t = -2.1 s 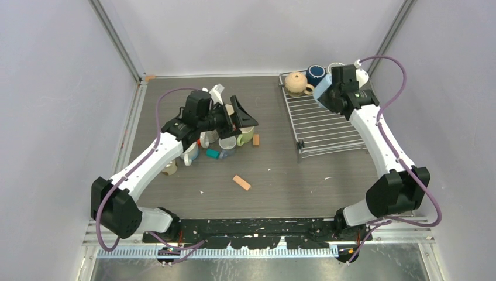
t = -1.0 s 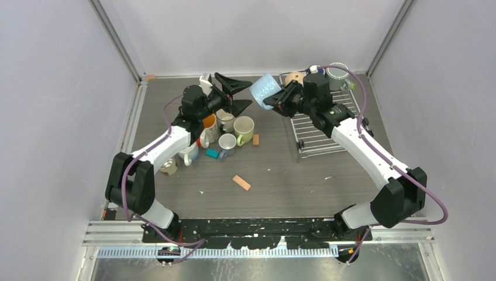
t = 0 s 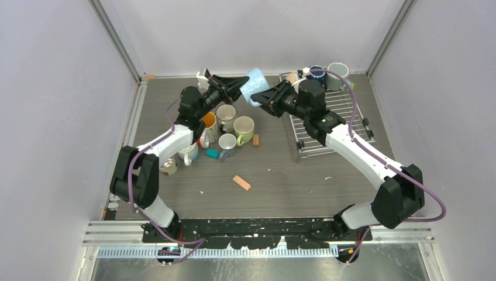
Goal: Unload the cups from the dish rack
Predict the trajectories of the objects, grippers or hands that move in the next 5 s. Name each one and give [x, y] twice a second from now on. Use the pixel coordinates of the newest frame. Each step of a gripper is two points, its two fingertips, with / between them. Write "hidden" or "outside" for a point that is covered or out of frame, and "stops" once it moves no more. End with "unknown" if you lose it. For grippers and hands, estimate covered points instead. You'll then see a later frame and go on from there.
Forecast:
light blue mug: [254, 86] [253, 87] [250, 94] [232, 120] [208, 157] [203, 175] [206, 171] [208, 168] stops
robot's left gripper: [249, 80]/[249, 79] [249, 77]/[248, 76] [247, 85]/[247, 84] [234, 113]/[235, 112] [214, 152]/[216, 151] [213, 171]/[215, 171] [217, 165]/[219, 165] [218, 163]/[219, 163] [217, 162]/[219, 162] [214, 161]/[220, 161] [212, 159]/[222, 158]
robot's right gripper: [252, 97]/[254, 100] [250, 95]/[254, 102] [255, 101]/[268, 113] [266, 112]/[283, 121] [272, 113]/[291, 122] [272, 113]/[291, 122] [274, 114]/[294, 122] stops

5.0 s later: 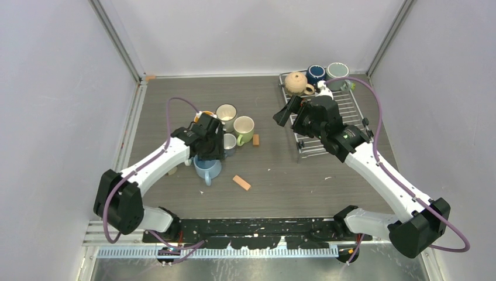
robot's left gripper: [211, 158]/[223, 158] [205, 153]/[228, 152] [212, 148]/[234, 148] stops
robot's right gripper: [275, 117]/[295, 124] [278, 117]/[298, 125] [292, 95]/[312, 106] [302, 82]/[320, 92] [301, 78]/[318, 86] [299, 80]/[315, 88] [298, 81]/[314, 88] [298, 81]/[314, 87] [298, 82]/[315, 88] [296, 82]/[313, 87] [289, 91]/[306, 96]

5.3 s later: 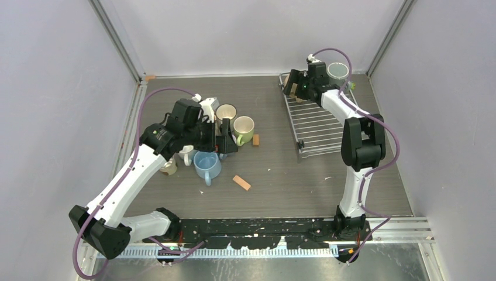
round tan mug: [296, 85] [296, 85] [296, 85] [297, 84] [298, 84] [301, 79] [294, 78] [277, 87] [264, 91] [256, 90] [250, 87]
robot's left gripper: [216, 147]/[237, 148] [216, 147]/[237, 148] [216, 147]/[237, 149] [216, 147]/[237, 149] [216, 145]/[237, 145] [216, 140]/[237, 138] [218, 129]/[237, 123] [230, 113]/[242, 101] [238, 105]/[246, 90] [242, 97]/[243, 83] [243, 87]/[241, 77]
robot's right gripper: [285, 91]/[304, 96] [293, 93]/[305, 95] [294, 101]/[302, 102] [296, 99]/[300, 100] [297, 102]/[301, 102] [299, 99]/[303, 99] [295, 93]/[299, 94] [273, 109]/[277, 110] [260, 112]/[263, 114] [253, 106]/[254, 108] [247, 105]/[248, 107]

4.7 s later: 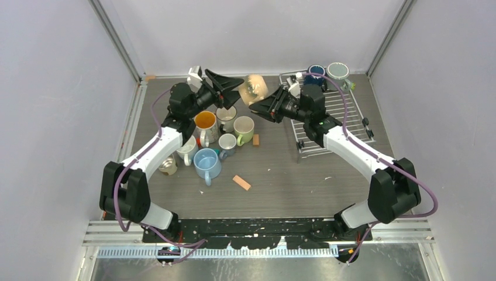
round tan mug: [253, 89] [248, 87] [244, 86] [228, 107] [209, 135] [190, 160] [179, 177] [183, 182] stops
robot's left gripper: [243, 91]/[242, 80] [243, 85]/[241, 75] [242, 79]/[241, 78] [245, 89]/[245, 87] [230, 113]/[231, 111] [198, 153]/[200, 152] [192, 174]/[194, 173] [195, 173]/[197, 172] [193, 176]/[194, 174] [190, 176]/[196, 171] [185, 172]/[195, 164]
robot's right gripper: [250, 107]/[251, 110] [243, 104]/[243, 107] [241, 104]/[241, 107] [243, 104]/[247, 116] [259, 121]/[273, 129] [261, 127]/[277, 133] [262, 127]/[278, 133] [263, 130]/[280, 135] [263, 131]/[280, 136] [263, 133]/[280, 137] [265, 134]/[283, 139]

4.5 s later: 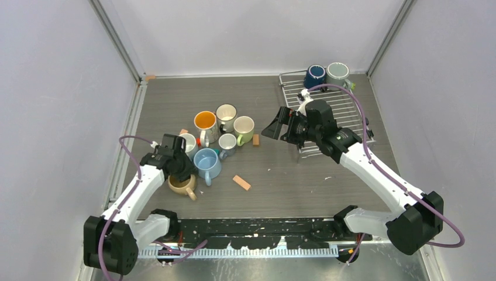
dark blue mug: [315, 76] [315, 76] [315, 76] [315, 77] [314, 78] [314, 78] [313, 78] [309, 78] [306, 78] stops
robot's left gripper: [190, 176]/[196, 171] [185, 172]/[195, 164] [192, 154]/[212, 145] [214, 145]/[234, 142] [220, 145]/[239, 142] [223, 144]/[241, 141] stops
robot's right gripper: [263, 133]/[280, 137] [265, 134]/[284, 139] [271, 114]/[292, 121] [298, 84]/[316, 95] [309, 71]/[325, 81] [313, 74]/[329, 83] [308, 75]/[323, 83] [294, 82]/[310, 90] [298, 88]/[315, 93] [297, 90]/[309, 92] [300, 93]/[309, 94]

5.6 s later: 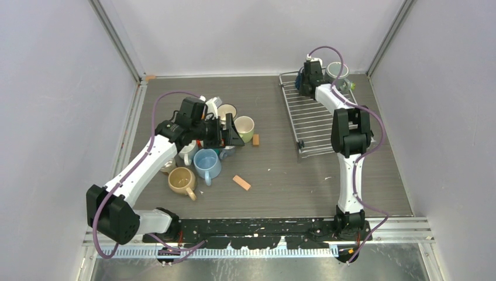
dark blue mug: [305, 80] [304, 80] [298, 82] [293, 84] [287, 88] [272, 95] [264, 96] [261, 101] [258, 107] [252, 130] [255, 156]
robot's left gripper: [226, 146]/[244, 143] [225, 146]/[243, 142] [225, 142]/[243, 137] [232, 131]/[248, 122] [244, 115]/[256, 103] [256, 105]/[261, 91] [260, 96]/[260, 87] [260, 88]/[260, 87] [261, 101]/[262, 99] [257, 129]/[259, 129] [265, 157]/[267, 158]
robot's right gripper: [303, 92]/[306, 92] [303, 92]/[306, 92] [306, 84]/[309, 85] [302, 81]/[306, 82] [285, 106]/[288, 107] [266, 111]/[269, 113] [259, 113]/[260, 114] [253, 109]/[254, 111] [260, 112]/[273, 120] [284, 111]/[303, 121] [305, 107]/[322, 120]

